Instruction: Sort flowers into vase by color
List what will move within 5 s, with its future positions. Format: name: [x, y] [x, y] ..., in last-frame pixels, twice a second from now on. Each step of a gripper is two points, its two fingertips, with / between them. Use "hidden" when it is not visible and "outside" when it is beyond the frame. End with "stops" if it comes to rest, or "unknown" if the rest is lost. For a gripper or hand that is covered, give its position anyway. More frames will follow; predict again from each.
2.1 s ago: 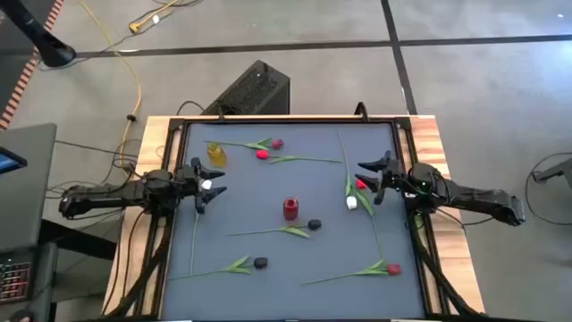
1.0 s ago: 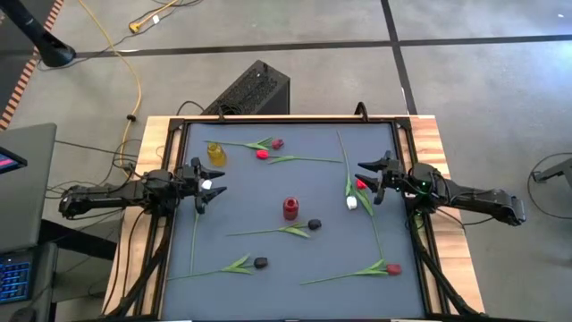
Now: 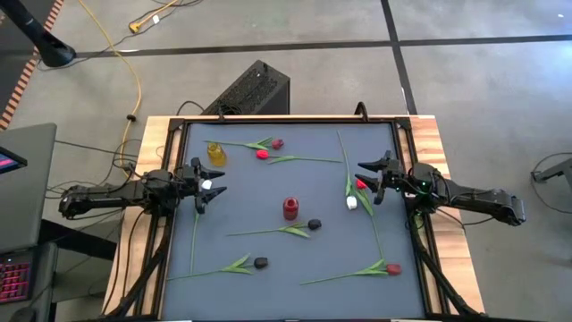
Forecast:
bright red tulip: [370, 215] [370, 215] [370, 215] [370, 215] [370, 215] [370, 215] [370, 215] [370, 215] [370, 215] [370, 212] [365, 194]
dark red tulip: [359, 273] [359, 273] [359, 273] [359, 273] [359, 273] [359, 273] [359, 273] [359, 273] [359, 273] [365, 271] [374, 269]
robot's left gripper: [225, 175]/[227, 188] [224, 173]/[227, 185] [220, 162]/[224, 171] [221, 160]/[223, 172] [235, 152]/[239, 167] [250, 155]/[255, 170] stops
robot's right gripper: [356, 176]/[359, 166] [356, 176]/[359, 166] [356, 176]/[359, 166] [359, 170]/[361, 161] [358, 176]/[360, 166] [370, 194]/[377, 188] [372, 209]/[382, 203] [369, 216]/[379, 211] [370, 224]/[379, 219] [374, 220]/[375, 220] [368, 201]/[368, 201]

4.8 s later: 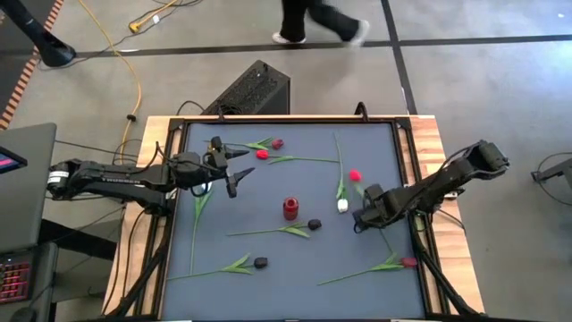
bright red tulip: [370, 208] [357, 173] [342, 152] [321, 164] [299, 166] [298, 169] [297, 169] [297, 169] [298, 156] [290, 156] [283, 158]
robot's left gripper: [249, 153]/[255, 168] [249, 153]/[255, 168] [249, 153]/[255, 168] [249, 153]/[255, 168] [249, 153]/[255, 168] [249, 154]/[254, 168] [249, 154]/[254, 168] [249, 154]/[254, 169] [252, 157]/[256, 172] [271, 163]/[272, 179] [287, 170]/[287, 186]
robot's right gripper: [373, 212]/[373, 212] [359, 185]/[359, 185] [336, 165]/[336, 165] [312, 170]/[312, 170] [294, 177]/[294, 176] [293, 179]/[293, 178] [292, 179]/[292, 179] [291, 179]/[291, 179] [293, 163]/[294, 163] [288, 161]/[288, 161] [280, 167]/[280, 167]

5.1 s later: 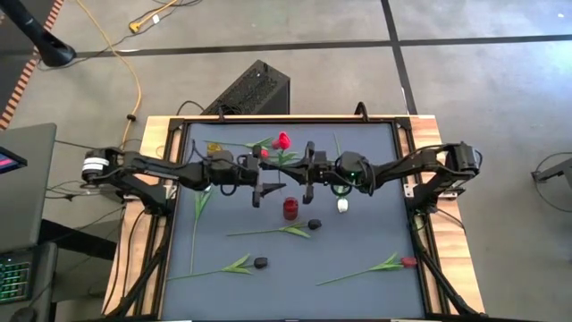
bright red tulip: [282, 158] [282, 159] [282, 160] [282, 167] [278, 161] [262, 144] [238, 122] [212, 106] [205, 107] [203, 112] [206, 120]
robot's left gripper: [285, 169]/[286, 184] [284, 168]/[285, 184] [284, 172]/[285, 180] [284, 177]/[284, 177] [284, 176]/[284, 176] [268, 156]/[268, 156] [244, 139]/[244, 139] [216, 123]/[216, 123] [210, 124]/[210, 124] [211, 132]/[211, 132] [209, 136]/[213, 137]
robot's right gripper: [280, 167]/[280, 167] [280, 168]/[280, 168] [280, 168]/[280, 168] [280, 175]/[280, 174] [281, 180]/[282, 174] [304, 185]/[304, 174] [314, 195]/[314, 186] [318, 204]/[317, 194] [318, 204]/[317, 195] [317, 203]/[316, 193] [316, 198]/[315, 188]

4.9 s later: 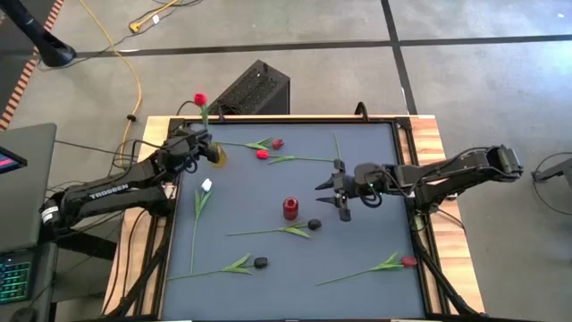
bright red tulip: [296, 158] [296, 158] [296, 158] [296, 158] [296, 158] [296, 158] [296, 155] [290, 159] [278, 143] [264, 140] [253, 169]
robot's left gripper: [209, 134]/[212, 135] [213, 140]/[220, 143] [229, 166]/[231, 171] [236, 191]/[237, 195] [252, 188]/[253, 195] [264, 180]/[264, 189] [264, 183]/[264, 192] [264, 183]/[264, 192] [265, 182]/[264, 191] [265, 179]/[265, 188] [268, 177]/[267, 186]
robot's right gripper: [316, 199]/[315, 190] [316, 195]/[315, 185] [316, 195]/[316, 185] [316, 193]/[315, 184] [324, 160]/[328, 153] [327, 164]/[328, 157] [329, 167]/[329, 165] [322, 169]/[322, 169] [313, 159]/[313, 159] [297, 162]/[297, 162] [281, 188]/[281, 187]

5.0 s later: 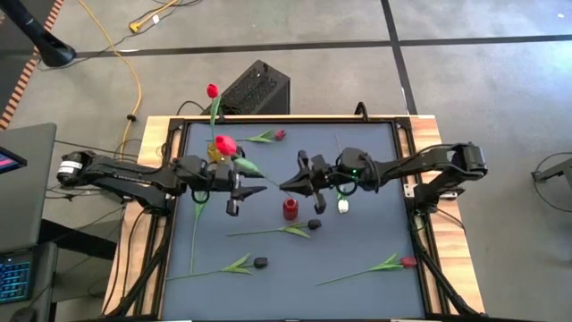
bright red tulip: [253, 169] [250, 172] [248, 175] [247, 171] [245, 165] [244, 159] [226, 141] [211, 125] [204, 117] [201, 113] [200, 107]
robot's left gripper: [268, 177]/[267, 186] [272, 178]/[271, 188] [270, 183]/[268, 192] [268, 186]/[268, 188] [269, 185]/[269, 185] [262, 170]/[262, 170] [235, 155]/[235, 155] [214, 136]/[214, 136] [209, 131]/[209, 131] [206, 126]/[206, 126] [206, 122]/[206, 122]
robot's right gripper: [281, 188]/[281, 187] [279, 193]/[279, 192] [279, 193]/[278, 192] [279, 194]/[278, 194] [279, 195]/[278, 193] [290, 190]/[287, 179] [303, 200]/[300, 188] [301, 206]/[298, 194] stops

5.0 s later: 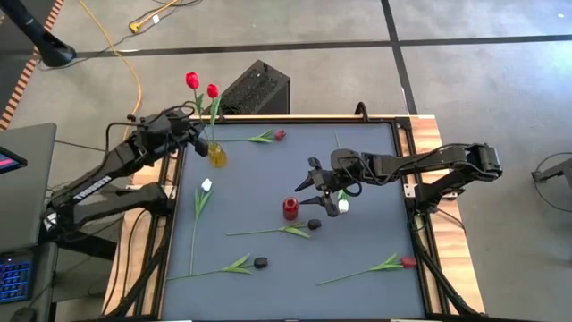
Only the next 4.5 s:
bright red tulip: [214, 116] [220, 131] [218, 144] [218, 148] [217, 148] [222, 129] [220, 133] stops
bright red tulip: [200, 107] [200, 110] [198, 109] [201, 110] [201, 113] [206, 123] [219, 129] stops
robot's left gripper: [206, 122]/[206, 122] [207, 126]/[207, 126] [204, 124]/[204, 124] [206, 123]/[206, 123] [206, 130]/[206, 130] [205, 130]/[208, 132] [202, 136]/[208, 140] [209, 139]/[213, 143] [208, 174]/[211, 176] [202, 194]/[207, 197]

